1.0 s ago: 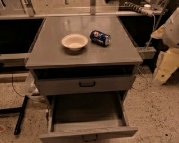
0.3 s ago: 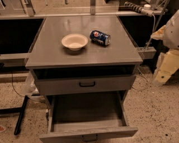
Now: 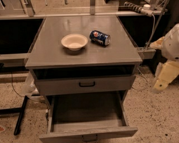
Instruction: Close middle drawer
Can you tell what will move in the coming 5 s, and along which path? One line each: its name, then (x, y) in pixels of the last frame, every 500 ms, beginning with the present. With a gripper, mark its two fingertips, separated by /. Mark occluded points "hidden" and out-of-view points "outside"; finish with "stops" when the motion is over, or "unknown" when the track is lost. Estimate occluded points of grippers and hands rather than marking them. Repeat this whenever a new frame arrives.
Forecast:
robot gripper: (150, 46)/(154, 92) (144, 65)/(147, 102) (139, 84)/(138, 105) (133, 92)/(134, 99) (131, 99)/(132, 102) (123, 113)/(124, 116) (120, 120)/(120, 123) (120, 121)/(120, 124) (119, 123)/(119, 126) (116, 131)/(116, 134) (112, 133)/(112, 136)

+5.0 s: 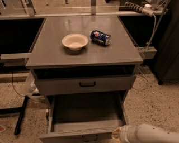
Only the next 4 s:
grey wooden drawer with black handle: (88, 118) (88, 117) (88, 117) (88, 116) (87, 112) (87, 105) (86, 101) (86, 100) (86, 99)
robot gripper: (112, 133)/(112, 136) (111, 134)/(111, 137) (111, 134)/(111, 137) (111, 133)/(111, 142) (109, 126)/(109, 138) (107, 116)/(106, 129) (105, 106)/(104, 120) (103, 97)/(102, 111) (105, 94)/(104, 117)

